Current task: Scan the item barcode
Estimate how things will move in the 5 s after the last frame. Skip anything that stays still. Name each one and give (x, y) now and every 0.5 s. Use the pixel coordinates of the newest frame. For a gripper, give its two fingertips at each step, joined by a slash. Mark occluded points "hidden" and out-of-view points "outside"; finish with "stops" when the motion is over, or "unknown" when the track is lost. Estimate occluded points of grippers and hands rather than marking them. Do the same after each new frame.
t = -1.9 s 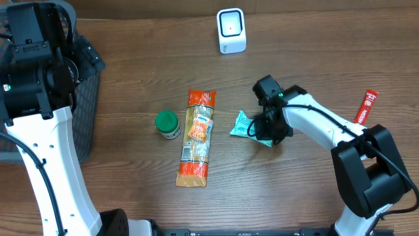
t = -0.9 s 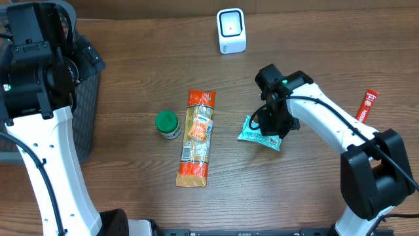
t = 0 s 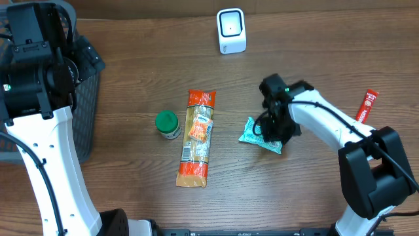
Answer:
robot's right gripper: (275, 140)/(275, 140) (273, 144)/(273, 144) (273, 148)/(273, 148) (275, 142)/(275, 142) (275, 150)/(275, 150) (275, 155)/(275, 155) (281, 123)/(282, 123) (289, 123)/(293, 122) (282, 144)/(286, 144) (284, 150)/(286, 150) (263, 119)/(290, 115)

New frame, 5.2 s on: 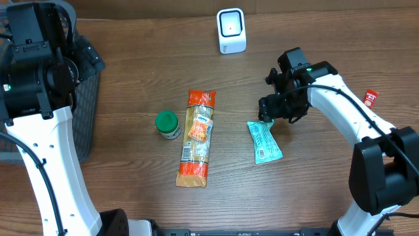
teal wipes packet: (264, 142) (264, 142) (264, 142) (264, 142) (264, 142) (263, 143) (263, 141) (264, 134) (265, 127) stops
robot's right gripper: (262, 120)/(284, 114) (262, 127)/(278, 120) (261, 135)/(276, 131) (261, 138)/(274, 134) (264, 140)/(272, 138) (264, 137)/(275, 135) (261, 134)/(272, 132) (266, 137)/(268, 136) (267, 121)/(268, 121) stops

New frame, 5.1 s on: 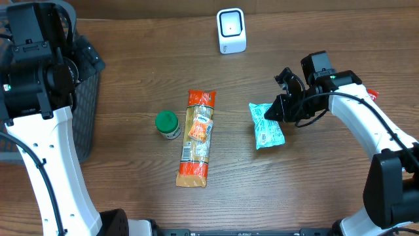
teal wipes packet: (266, 125) (269, 119) hidden hidden (247, 3) (244, 6) (240, 13) (245, 26) (299, 85) (332, 116) (331, 127)
robot's right gripper: (269, 118)/(270, 118) (272, 111)/(273, 111) (272, 32)/(273, 32) (238, 2)/(239, 2) outside (239, 8)/(239, 8) (240, 10)/(240, 9) (246, 22)/(246, 22) (305, 73)/(305, 73) (338, 109)/(339, 109) (338, 121)/(338, 121)

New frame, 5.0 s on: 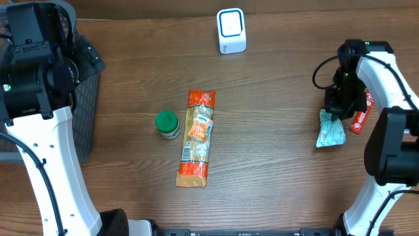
teal wipes packet: (331, 127) (331, 127) (330, 126) (331, 126) (335, 128) (344, 127) stops
robot's right gripper: (338, 121)/(338, 121) (327, 116)/(349, 117) (321, 119)/(330, 120) (312, 123)/(312, 123) (323, 127)/(323, 127) (323, 127)/(324, 127) (235, 111)/(251, 111) (202, 116)/(222, 117) (200, 125)/(216, 127) (200, 127)/(213, 129) (202, 128)/(212, 130)

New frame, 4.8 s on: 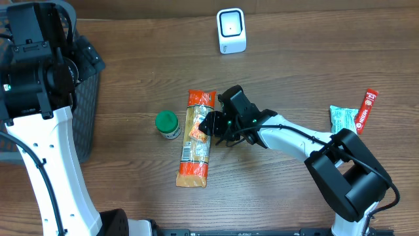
small orange tissue pack: (201, 128) (202, 128) (243, 129) (277, 134) hidden hidden (299, 134) (299, 134) (300, 134) (297, 135) (294, 135)
robot's right gripper: (201, 128)/(214, 131) (204, 128)/(210, 129) (242, 130)/(249, 129) (287, 134)/(294, 131) (290, 135)/(299, 131) (285, 134)/(297, 129) (289, 130)/(290, 130) (297, 131)/(297, 131) (301, 133)/(301, 133) (297, 136)/(297, 136) (285, 137)/(285, 137)

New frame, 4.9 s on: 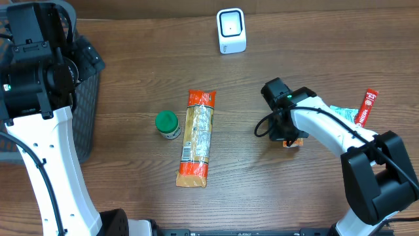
small orange tissue pack: (293, 135) (295, 134) (295, 134) (295, 134) (295, 134) (295, 134) (295, 136) (299, 129) (293, 111) (289, 112) (288, 115)
robot's right gripper: (289, 137)/(289, 137) (282, 138)/(282, 138) (294, 118)/(310, 119) (296, 133)/(307, 135) (296, 135)/(305, 136) (302, 133)/(310, 135) (300, 138)/(305, 139) (307, 131)/(307, 131) (299, 114)/(299, 114) (294, 115)/(294, 115) (290, 117)/(290, 117)

